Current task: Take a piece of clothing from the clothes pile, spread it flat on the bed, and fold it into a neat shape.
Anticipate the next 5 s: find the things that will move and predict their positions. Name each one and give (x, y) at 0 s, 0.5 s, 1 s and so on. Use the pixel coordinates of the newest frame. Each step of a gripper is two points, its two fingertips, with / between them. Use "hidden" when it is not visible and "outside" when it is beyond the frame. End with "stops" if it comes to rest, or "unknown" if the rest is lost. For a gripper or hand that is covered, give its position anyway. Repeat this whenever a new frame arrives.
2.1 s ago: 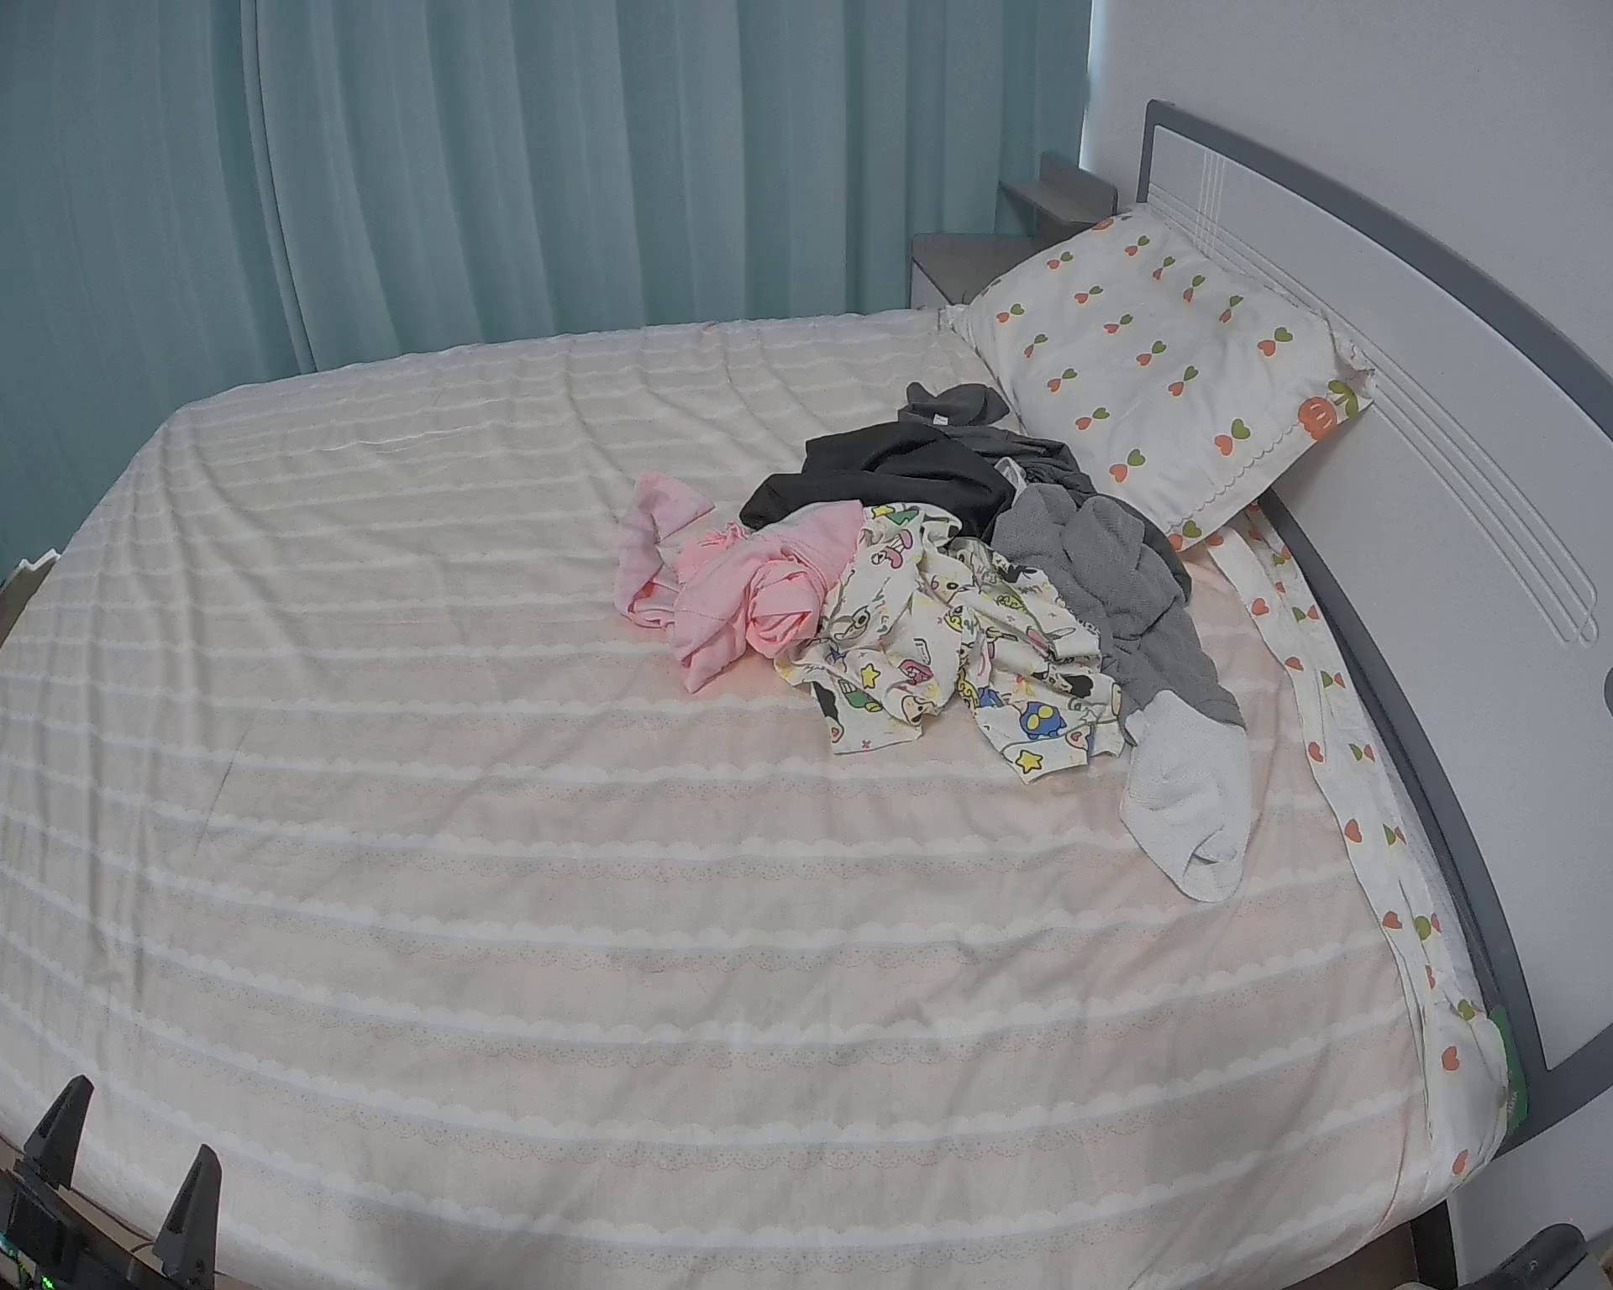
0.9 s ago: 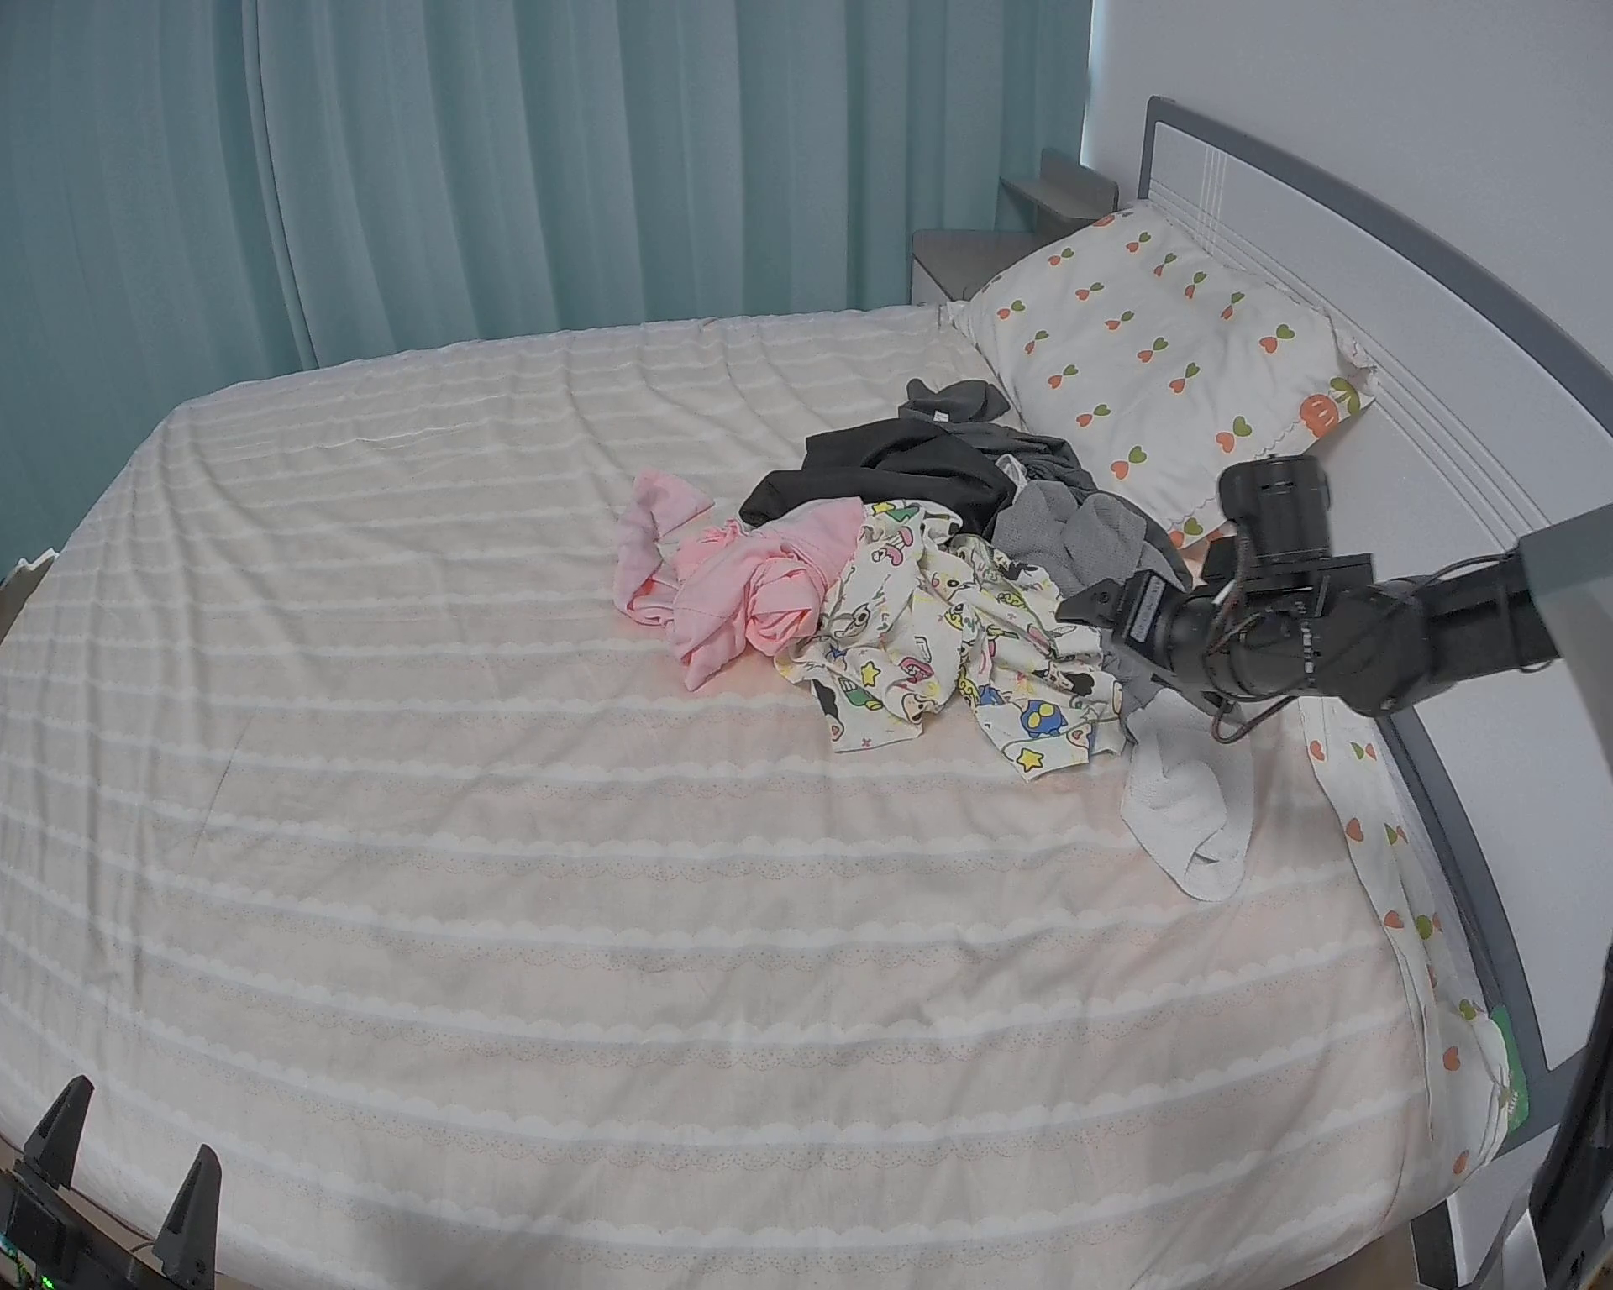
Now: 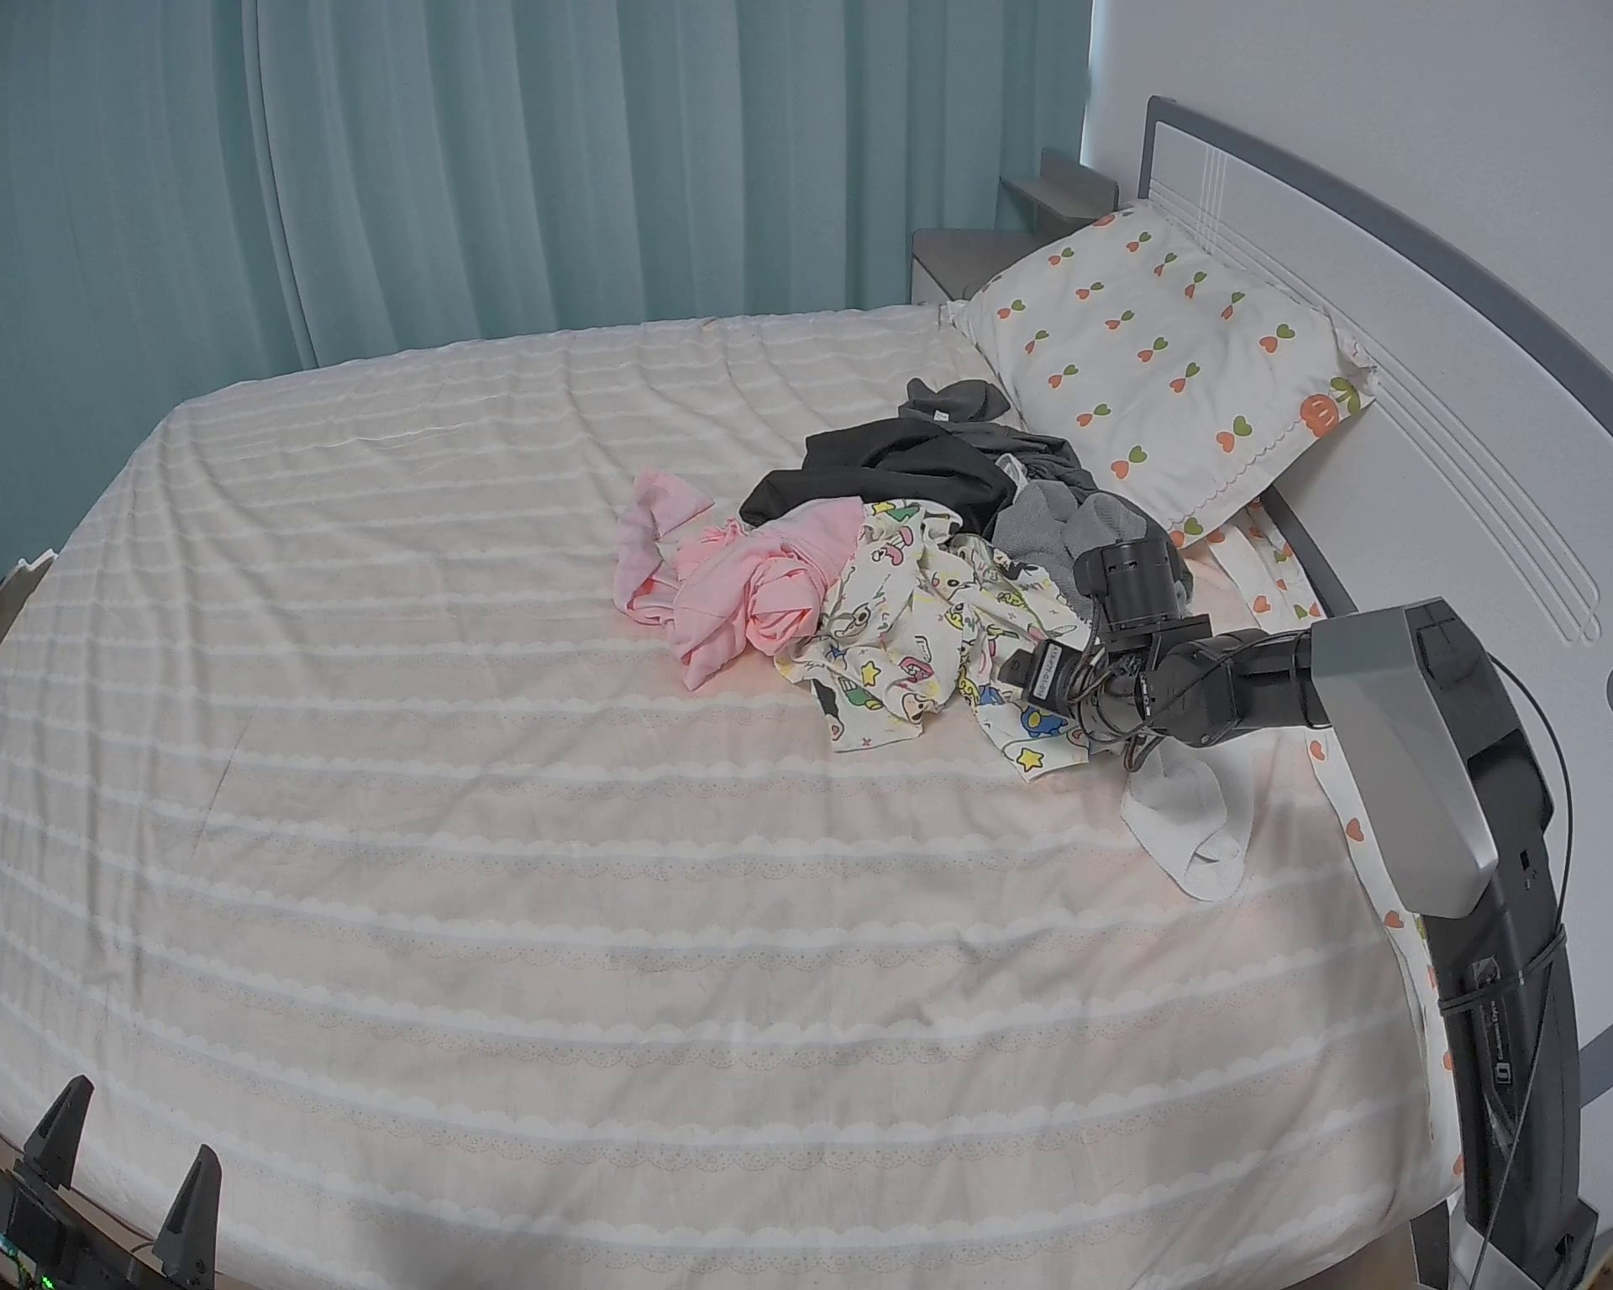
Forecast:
cartoon-print white pajama shirt: (953, 640) (953, 640) (953, 640) (953, 633) (962, 648) (971, 701) (976, 769) (978, 796) stops
robot's right gripper: (1008, 681)/(1100, 717) (1003, 762)/(1094, 788) (1016, 740)/(1077, 754) (1048, 697)/(1052, 699) (1042, 753)/(1046, 754) (1052, 947)/(1057, 947) (984, 1066)/(1037, 1053) (1031, 1041)/(1130, 1028) (1012, 988)/(1106, 985) (994, 987)/(1044, 985) (1034, 973)/(1039, 973)

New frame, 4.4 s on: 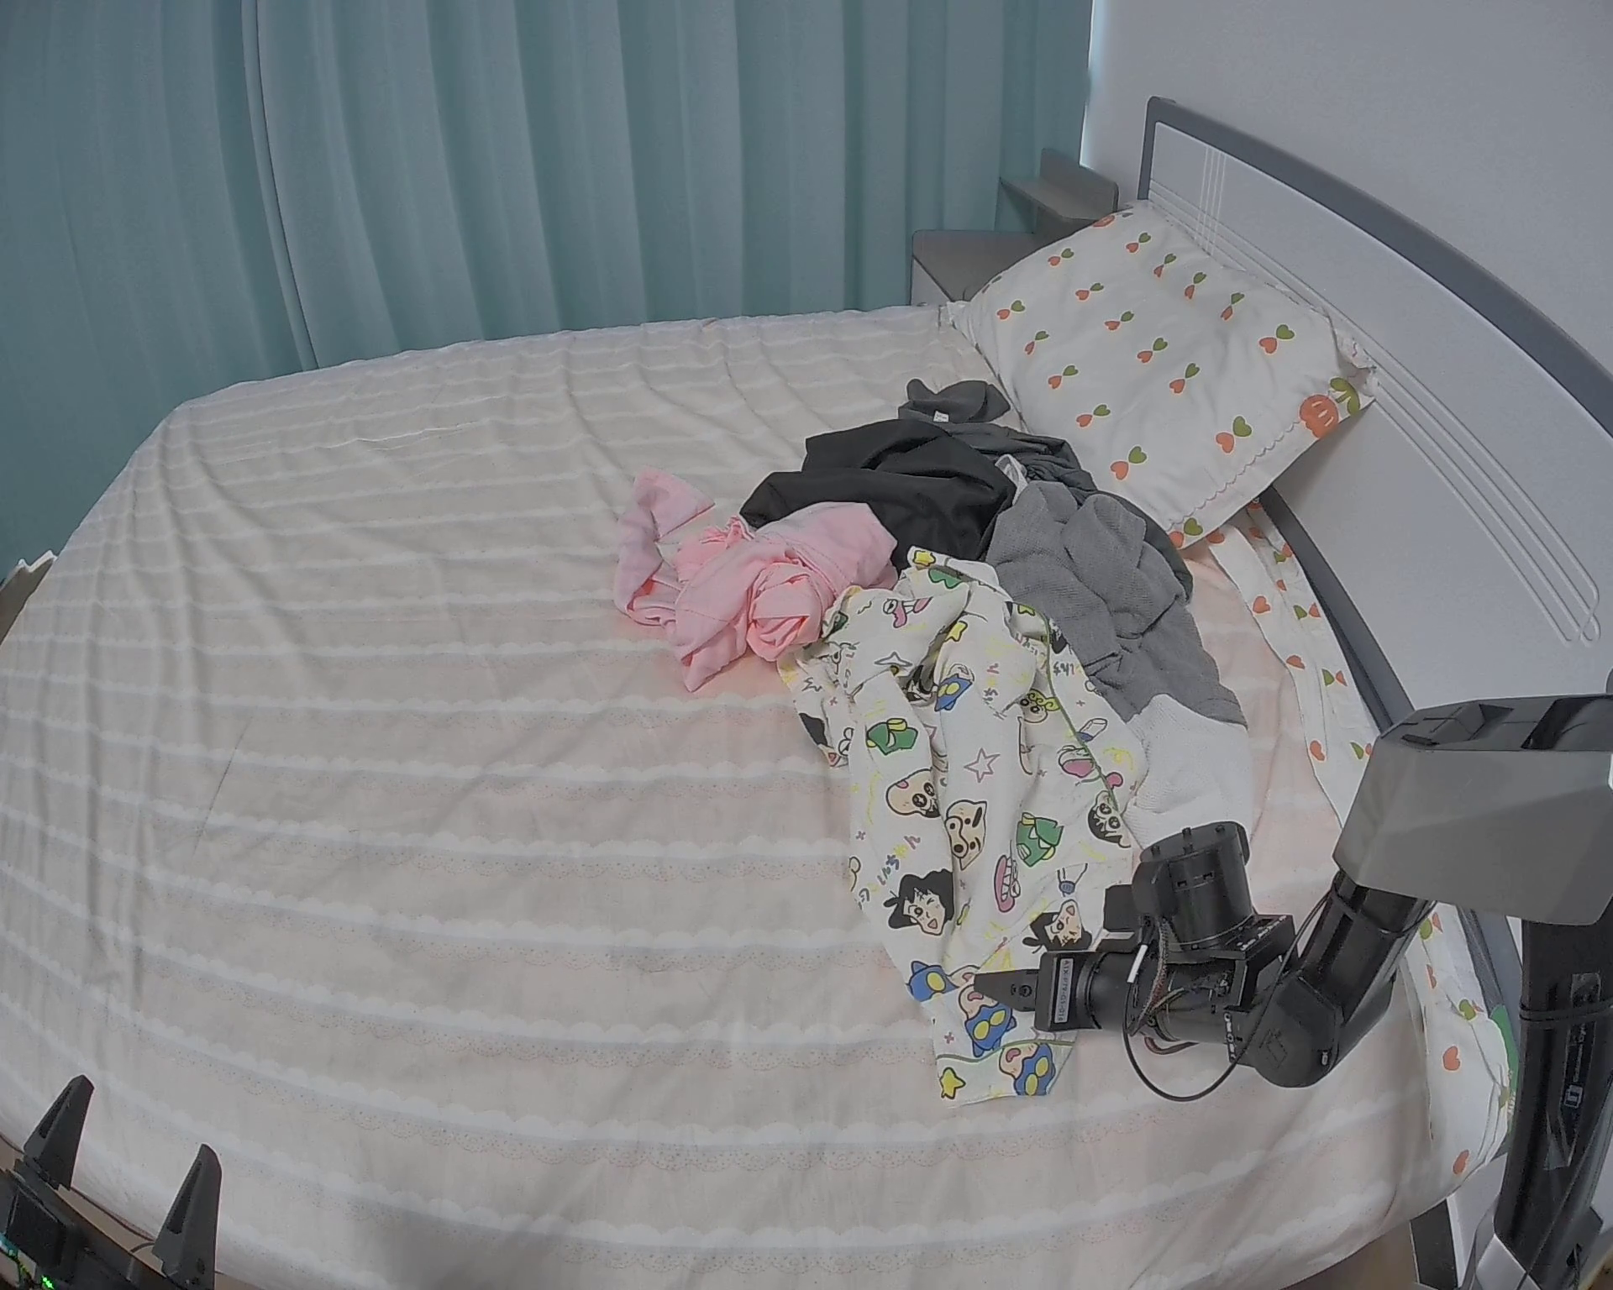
cartoon-print white pajama shirt: (978, 796) (982, 799) (986, 802) (988, 796) (967, 769) (953, 732) (957, 719) (965, 712) (980, 702) (976, 744) (948, 802)
robot's left gripper: (89, 1082)/(204, 1147) (89, 1082)/(204, 1147) (89, 1082)/(205, 1147) (32, 1017)/(133, 1091) (171, 892)/(253, 990) (550, 966)/(665, 1069) (689, 999)/(831, 1073) (719, 994)/(869, 1030) (756, 1030)/(764, 1031) (638, 904)/(645, 904) (384, 565)/(390, 563)
robot's right gripper: (980, 980)/(1064, 977) (1027, 980)/(1031, 980) (1070, 964)/(1075, 963) (1041, 818)/(1045, 816) (996, 481)/(1000, 483) (955, 314)/(959, 319) (959, 316)/(963, 321) (980, 303)/(982, 309) (996, 301)/(999, 307) (1115, 390)/(1117, 395) (1251, 518)/(1252, 521)

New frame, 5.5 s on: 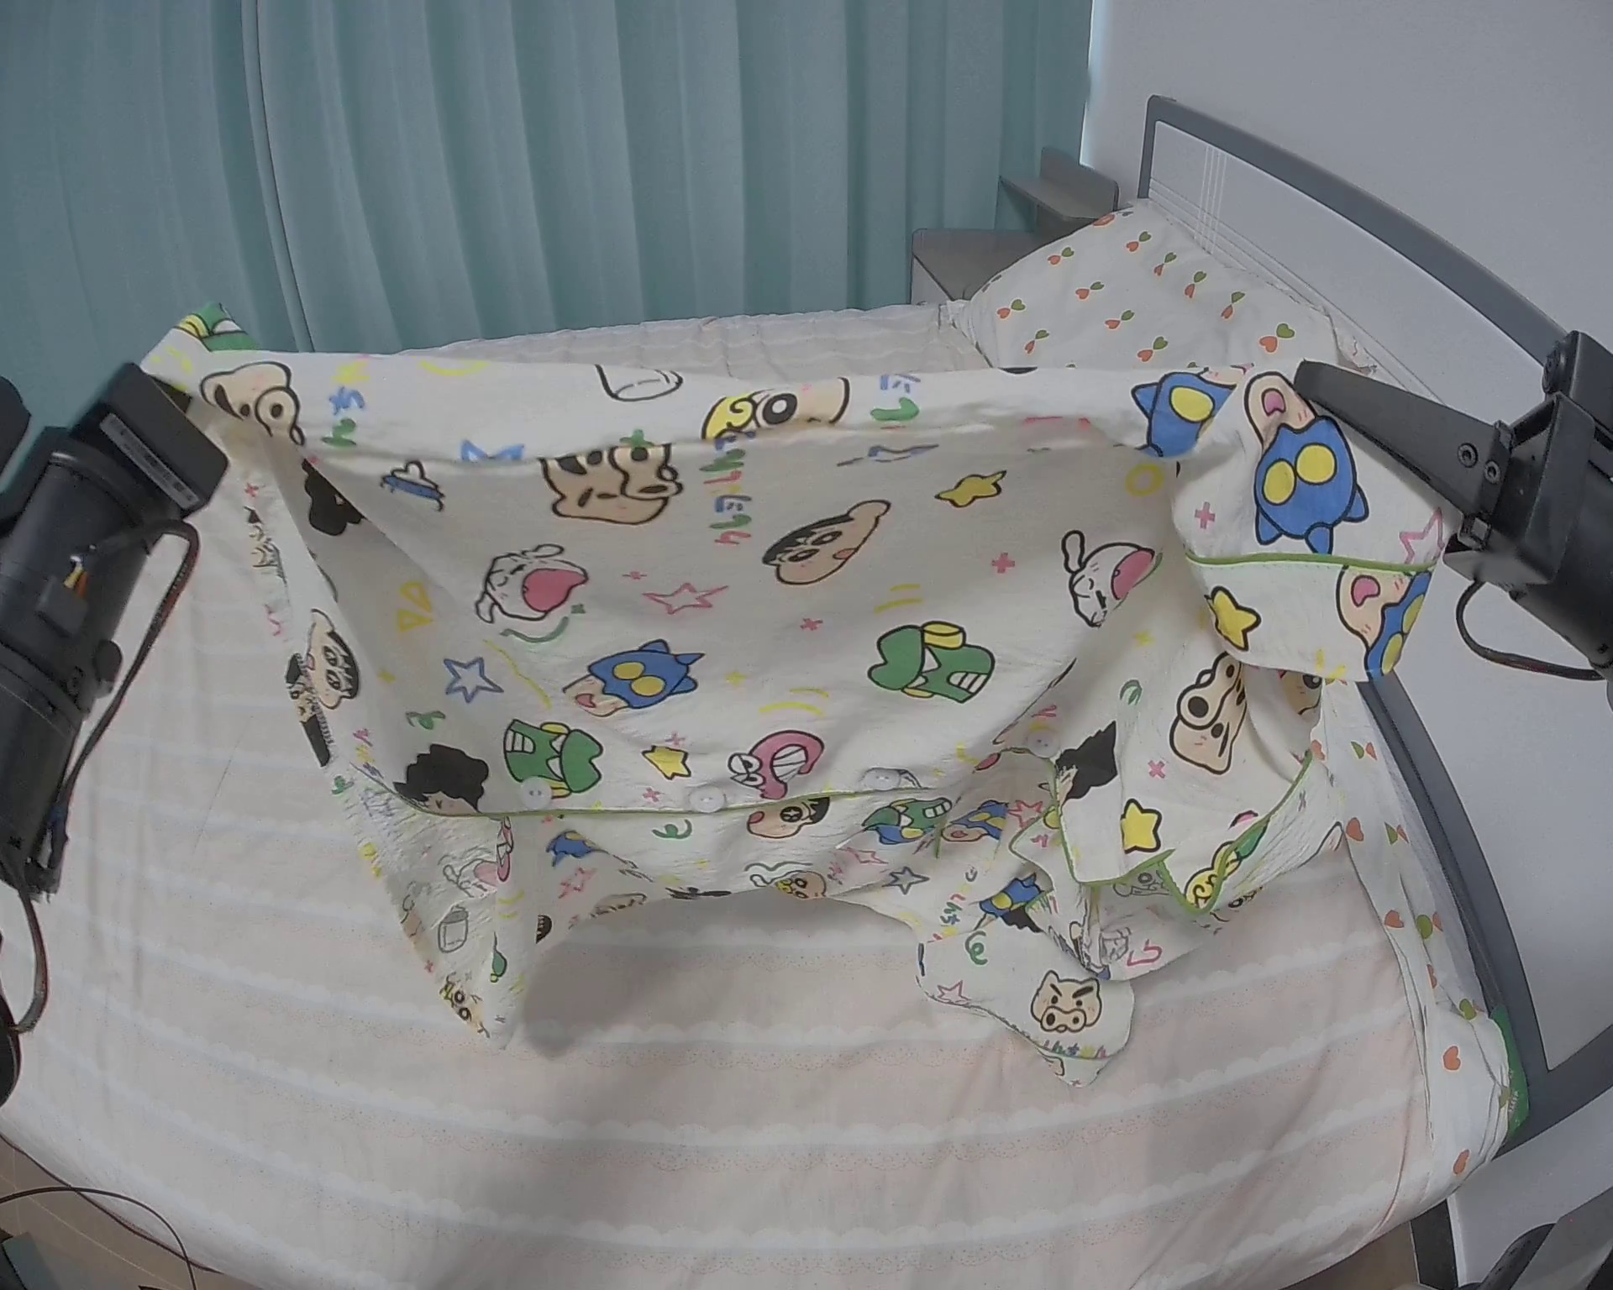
cartoon-print white pajama shirt: (801, 665) (791, 706) (791, 706) (791, 691) (782, 681) (778, 696) (761, 711) (758, 710) (770, 715) (791, 713) (812, 711)
robot's left gripper: (204, 317)/(209, 312) (168, 384)/(173, 380) (166, 409)/(171, 404) (141, 414)/(146, 410) (128, 421)/(133, 417) (124, 434)/(129, 430) (102, 440)/(106, 436) (87, 441)/(91, 436) (90, 454)/(95, 450) (91, 460)/(96, 456) (80, 474)/(85, 470)
robot's right gripper: (1304, 370)/(1304, 374) (1322, 409)/(1321, 412) (1336, 407)/(1334, 410) (1336, 412)/(1334, 415) (1328, 411)/(1326, 414) (1309, 421)/(1307, 424) (1289, 412)/(1287, 415) (1274, 399)/(1272, 402) (1267, 415)/(1264, 417) (1264, 450)/(1262, 452) (1346, 471)/(1341, 471)

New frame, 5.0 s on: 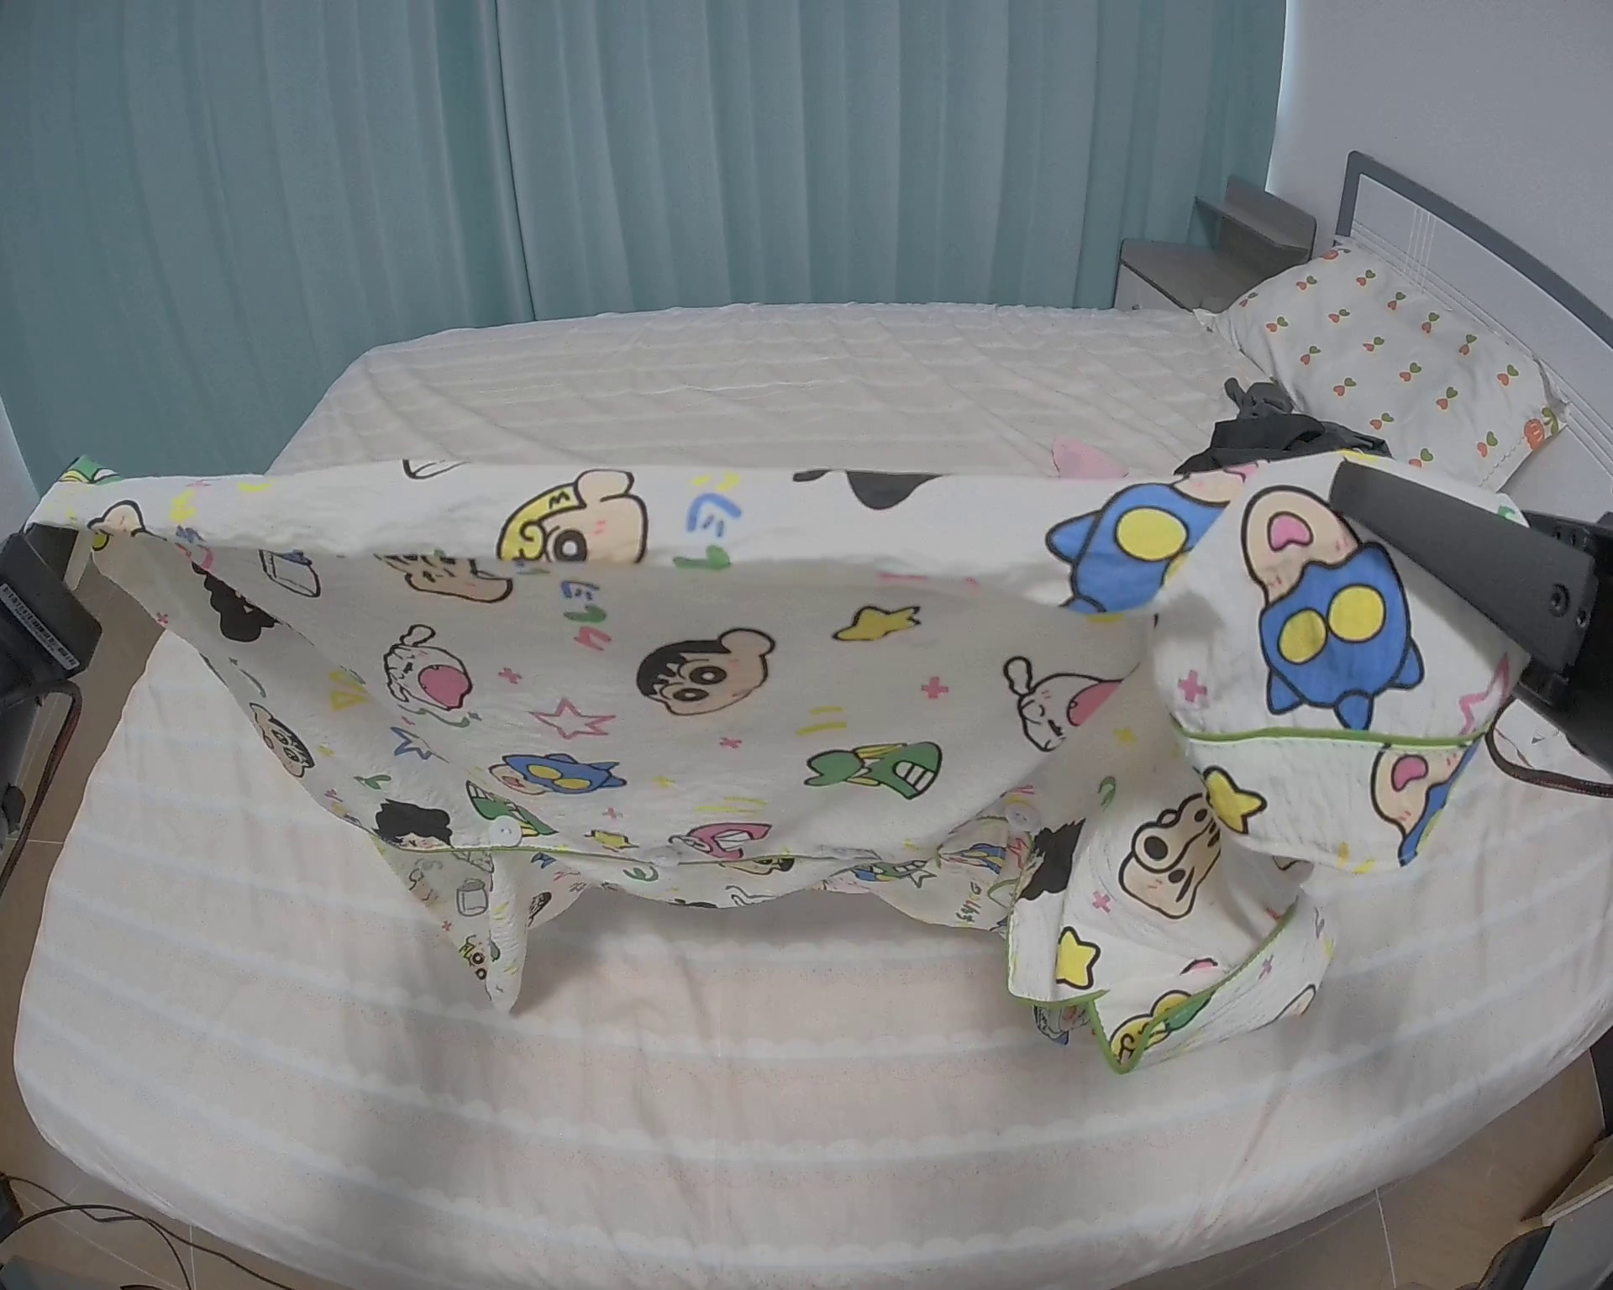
cartoon-print white pajama shirt: (812, 711) (828, 793) (845, 875) (862, 957) (858, 967) (823, 917) (813, 907) (805, 909) (804, 900) (817, 912) (817, 912)
robot's left gripper: (80, 474)/(85, 470) (49, 545)/(53, 542) (34, 593)/(38, 591) (72, 652)/(76, 651) (58, 693)/(61, 692) (153, 633)/(158, 630) (313, 579)/(318, 576) (466, 610)/(471, 609) (465, 618)/(538, 587) (427, 651)/(518, 609) (407, 708)/(502, 672)
robot's right gripper: (1346, 471)/(1341, 471) (1483, 468)/(1475, 467) (1505, 430)/(1497, 431) (1536, 752)/(1526, 746) outside (1340, 600)/(1338, 601) (1190, 561)/(1192, 563) (1083, 589)/(1087, 591) (997, 570)/(1070, 592) (1026, 604)/(1107, 638) (1026, 621)/(1102, 672)

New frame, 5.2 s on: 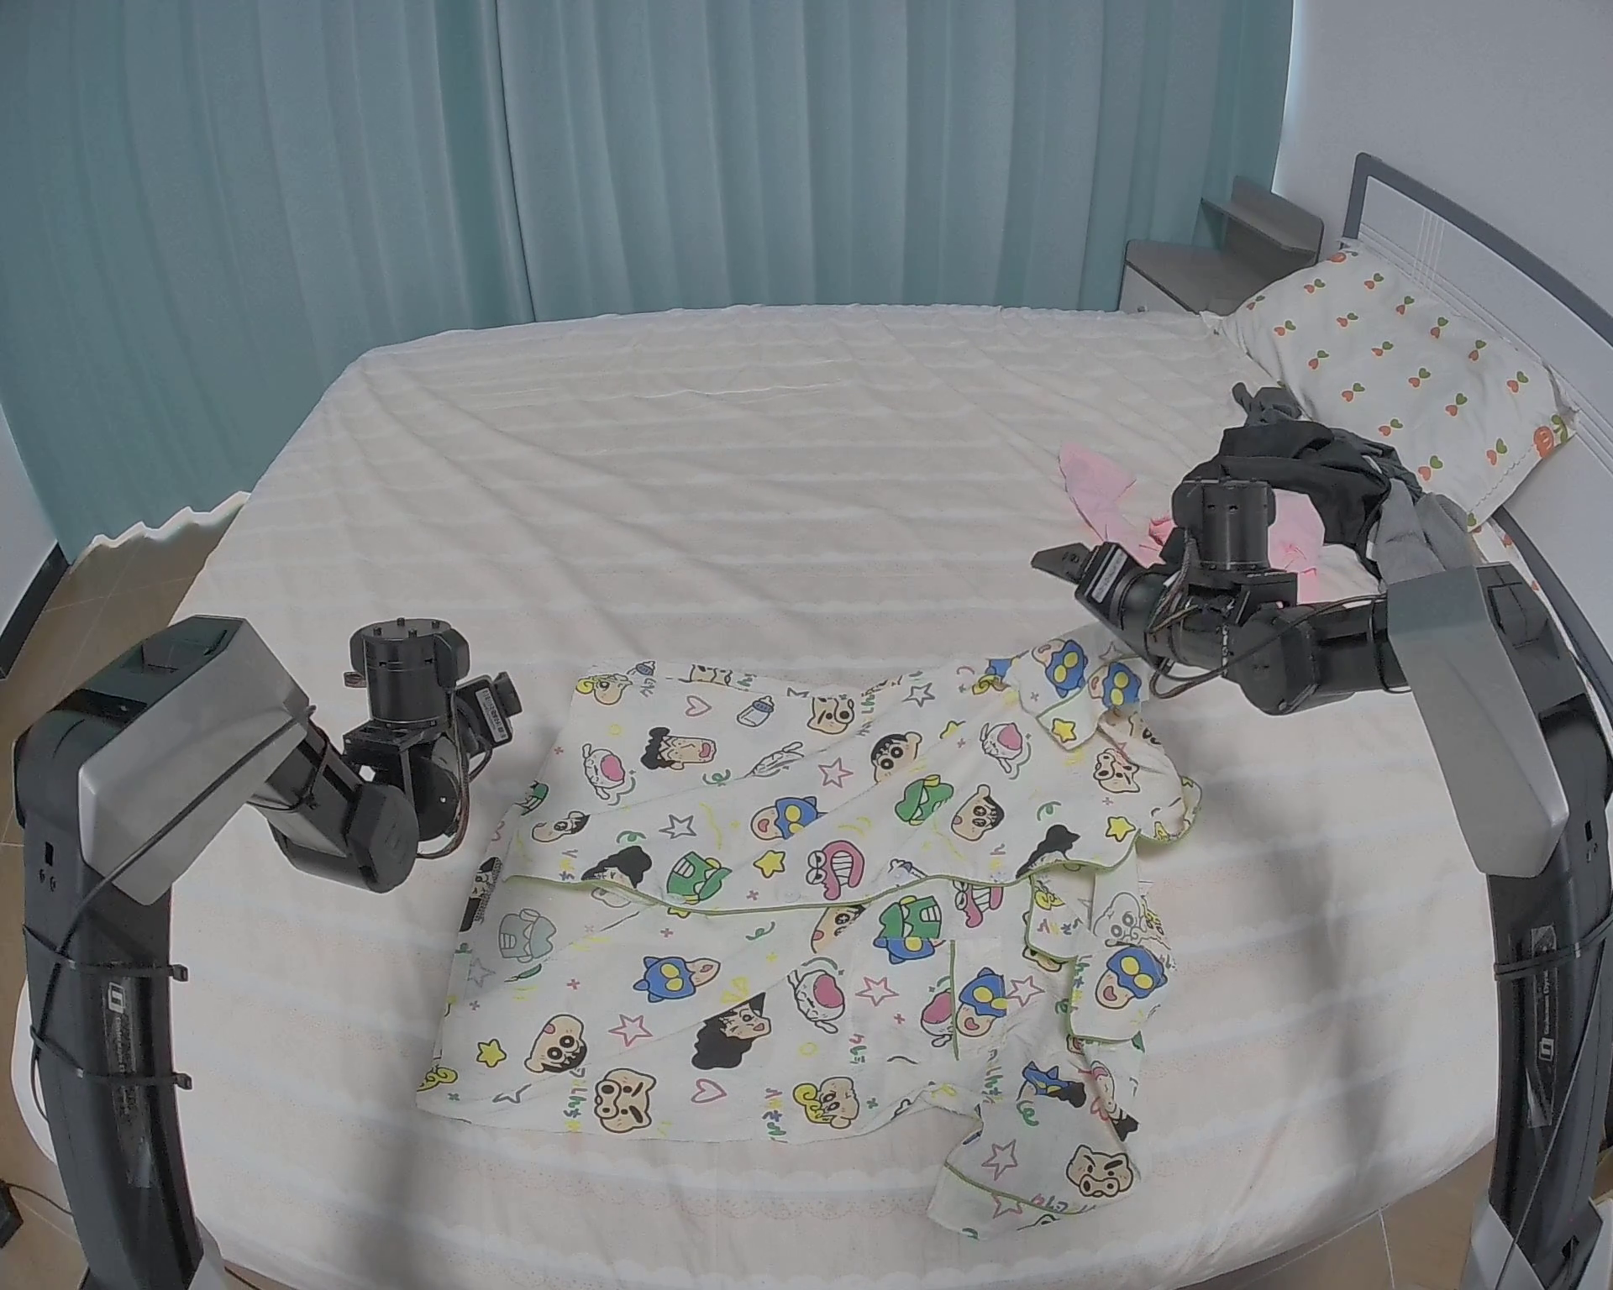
cartoon-print white pajama shirt: (817, 912) (817, 913) (817, 914) (817, 926) (818, 940) (819, 955) stops
robot's left gripper: (401, 722)/(498, 683) (406, 784)/(500, 732) (410, 846)/(475, 753) (385, 862)/(438, 755) (394, 865)/(446, 756) (396, 872)/(447, 763) (398, 878)/(450, 770) stops
robot's right gripper: (1048, 563)/(1118, 627) (1109, 620)/(1181, 677) (1047, 626)/(1115, 702) (1036, 726)/(1113, 802) (1131, 845)/(1213, 884) (1133, 939)/(1212, 960) (1166, 937)/(1241, 965) (1142, 952)/(1229, 974) (1061, 948)/(1159, 959) (1106, 954)/(1112, 956) (1146, 940)/(1151, 942)

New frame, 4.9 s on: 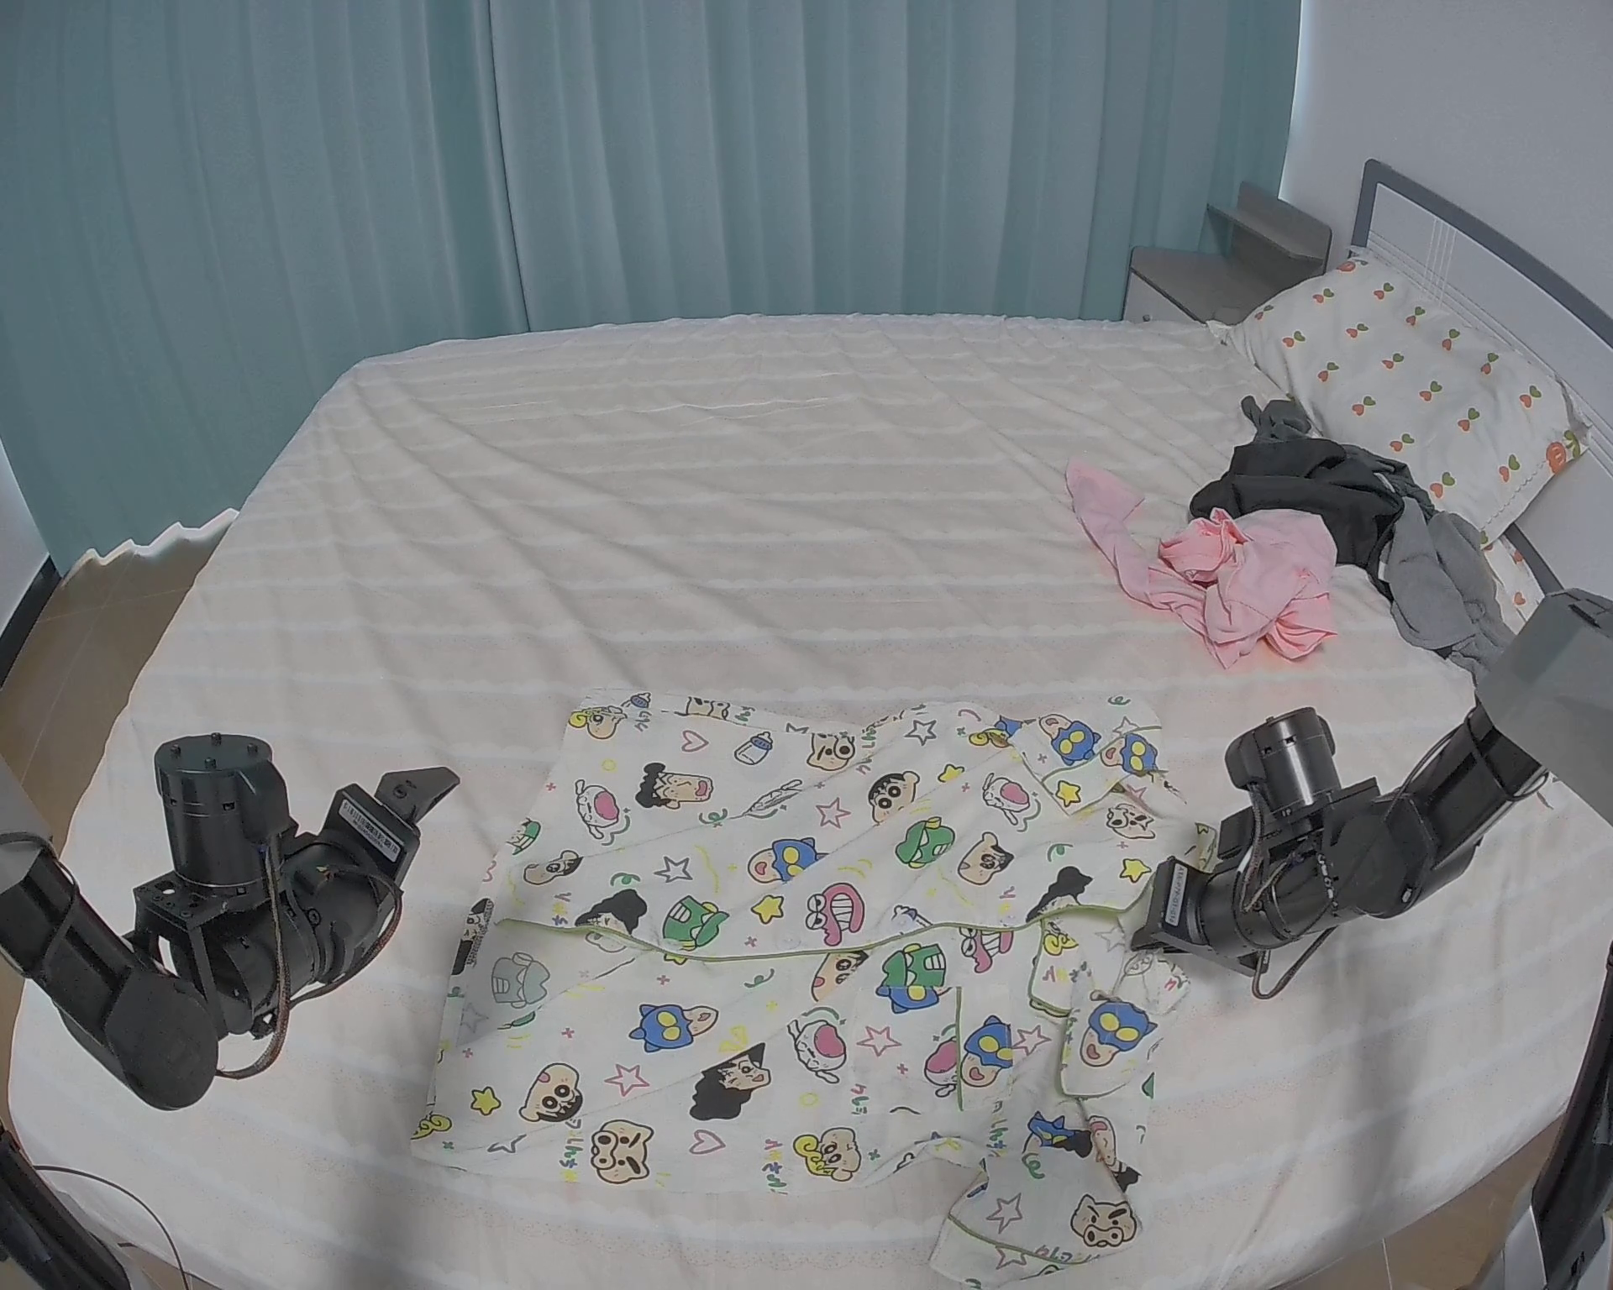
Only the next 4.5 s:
cartoon-print white pajama shirt: (822, 957) (841, 957) (861, 957) (872, 957) (872, 957) (872, 957) (873, 955) stops
robot's left gripper: (398, 888)/(450, 781) (411, 906)/(467, 803) (430, 934)/(490, 835) (467, 990)/(529, 898) (476, 1056)/(554, 982) (522, 1028)/(532, 1019) (499, 971)/(503, 968) (478, 925)/(482, 922) (460, 923)/(510, 887) (433, 1013)/(527, 977)
robot's right gripper: (1137, 942)/(1142, 944) (1230, 941)/(1236, 942) (1236, 935)/(1260, 938) (1208, 916)/(1294, 940) (1196, 937)/(1284, 954) (1191, 943)/(1280, 958) (1195, 933)/(1284, 948) stops

